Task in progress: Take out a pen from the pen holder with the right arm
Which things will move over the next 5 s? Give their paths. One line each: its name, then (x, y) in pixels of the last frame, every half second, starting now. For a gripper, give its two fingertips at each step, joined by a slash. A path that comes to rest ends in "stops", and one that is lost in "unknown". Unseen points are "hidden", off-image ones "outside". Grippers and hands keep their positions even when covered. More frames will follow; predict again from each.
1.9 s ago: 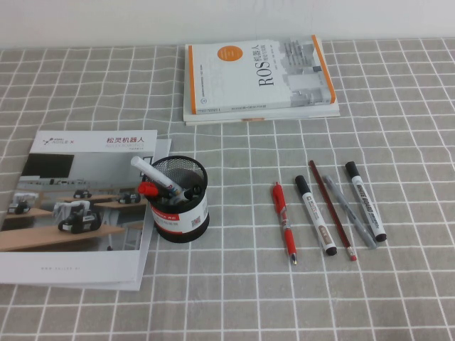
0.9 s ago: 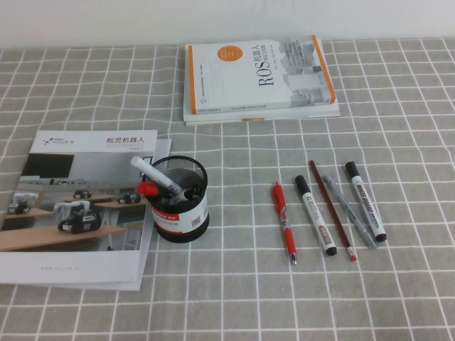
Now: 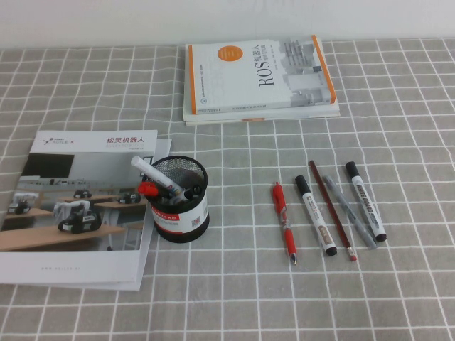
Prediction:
black robot gripper: outside (427, 222)/(429, 215) (307, 204)/(309, 197) (208, 203)/(212, 197) (200, 199)/(205, 194) (189, 193)/(200, 183) (202, 193)/(232, 169) (190, 215)/(217, 188) (181, 205)/(209, 180) (173, 195)/(202, 173) (175, 192)/(198, 175)

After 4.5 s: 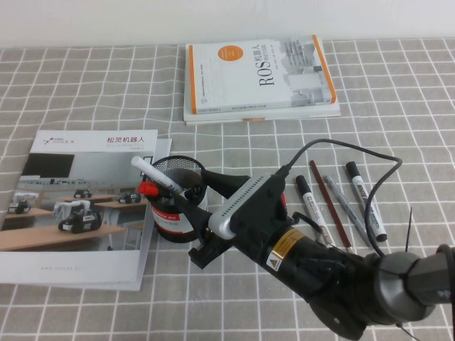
black-capped whiteboard marker: (179, 203) (179, 202) (178, 200) (178, 199) (196, 176) (213, 154) (237, 154) (269, 190) (279, 212) (295, 207) (299, 185)
red retractable pen: (285, 223) (285, 223) (285, 223) (285, 223) (285, 223) (285, 223) (285, 223) (285, 223) (281, 224) (267, 227) (267, 227)
black robot gripper: (173, 195)/(202, 173) (175, 192)/(198, 175) (177, 189)/(194, 176) (180, 186)/(191, 178) (194, 156)/(206, 146) (207, 127)/(222, 114) (227, 122)/(243, 110) (257, 156)/(270, 149) (266, 175)/(278, 172) (282, 170)/(294, 168) (282, 148)/(295, 145)

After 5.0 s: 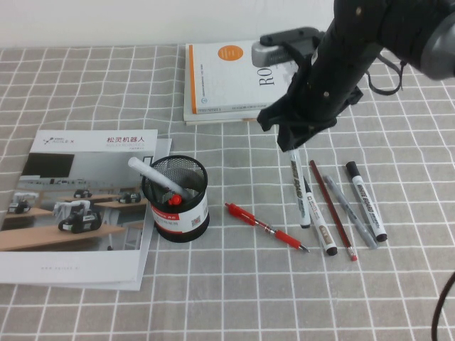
black-capped whiteboard marker: (299, 185) (304, 198) (306, 213) (302, 215) (298, 217) stops
black robot gripper: (282, 148)/(295, 145) (287, 165)/(300, 161) (283, 178)/(296, 174) (283, 173)/(299, 168) (284, 168)/(301, 163) (361, 191)/(373, 184) outside outside outside outside outside

